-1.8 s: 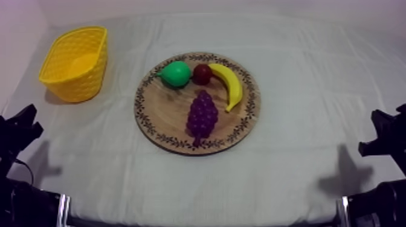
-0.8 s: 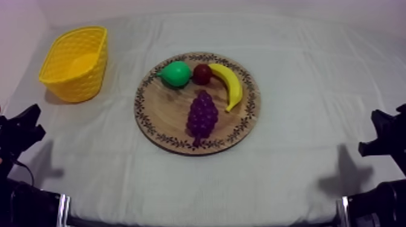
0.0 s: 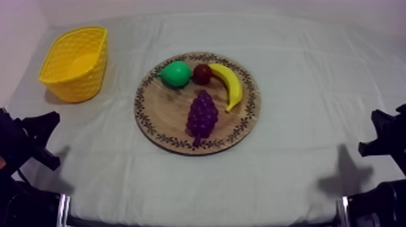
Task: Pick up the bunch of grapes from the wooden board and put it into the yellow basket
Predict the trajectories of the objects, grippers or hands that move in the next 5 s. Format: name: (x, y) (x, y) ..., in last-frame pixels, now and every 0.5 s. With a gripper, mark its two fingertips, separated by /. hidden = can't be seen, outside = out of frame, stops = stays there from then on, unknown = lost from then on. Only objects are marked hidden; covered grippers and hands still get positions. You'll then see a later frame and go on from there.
robot's left gripper: (57, 121)/(58, 121) (68, 114)/(68, 114) (71, 82)/(71, 82) (101, 59)/(101, 59) (142, 65)/(142, 65) (185, 91)/(185, 91) (196, 100)/(196, 100) (195, 101)/(215, 108) (181, 107)/(224, 121) (176, 107)/(217, 121) (181, 108)/(221, 120)

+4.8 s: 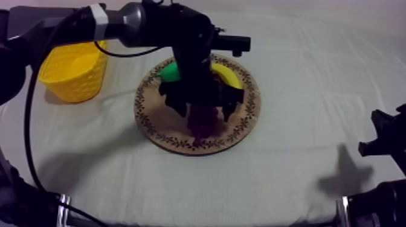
purple bunch of grapes: (202, 117) (203, 117) (203, 115) (195, 104) (169, 76) (138, 44) (102, 23) (75, 22) (68, 38) (74, 57) (82, 71)
robot's left gripper: (180, 108)/(220, 121) (183, 108)/(217, 118) (188, 110)/(216, 119) (180, 96)/(210, 105) (151, 68)/(184, 73) (123, 45)/(155, 45) (85, 21)/(112, 17) (59, 22)/(83, 17) (58, 40)/(81, 36) (62, 57)/(86, 53) (58, 57)/(90, 52)

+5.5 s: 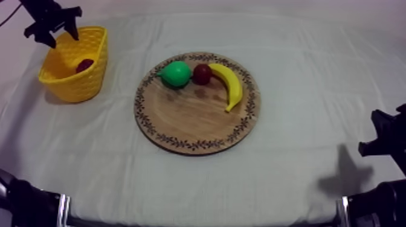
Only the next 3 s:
robot's left gripper: (53, 46)/(78, 41) (47, 40)/(61, 37) (42, 45)/(42, 45) (42, 67)/(42, 67) (45, 110)/(45, 110) (46, 120)/(46, 120) (46, 115)/(46, 115)

